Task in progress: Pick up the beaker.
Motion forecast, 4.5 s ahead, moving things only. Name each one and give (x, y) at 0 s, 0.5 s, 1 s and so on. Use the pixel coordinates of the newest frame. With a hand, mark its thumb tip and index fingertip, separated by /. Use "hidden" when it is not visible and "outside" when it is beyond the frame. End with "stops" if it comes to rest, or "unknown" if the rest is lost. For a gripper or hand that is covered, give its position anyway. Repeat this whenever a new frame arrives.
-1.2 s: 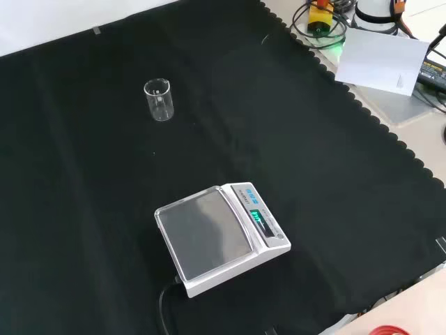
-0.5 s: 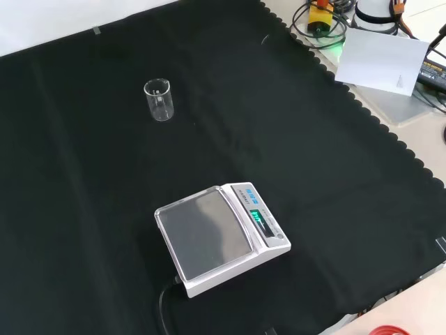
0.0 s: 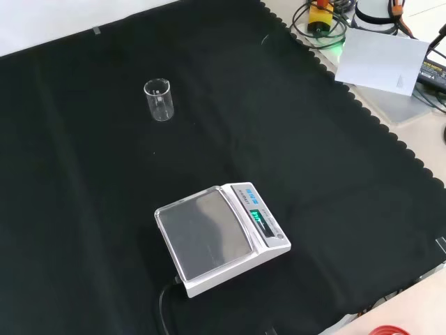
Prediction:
clear glass beaker: (160, 100) (160, 100) (160, 100) (160, 100) (160, 100) (160, 100) (161, 100) (163, 100) (158, 92) (150, 73)
white five-fingered robot hand: outside (219, 21)/(163, 3) (207, 47)/(152, 20) (196, 73)/(141, 52) (184, 88)/(130, 72) (182, 98)/(130, 85) (181, 103)/(138, 92) (177, 104)/(146, 95) (172, 97)/(141, 85) (166, 79)/(131, 64)

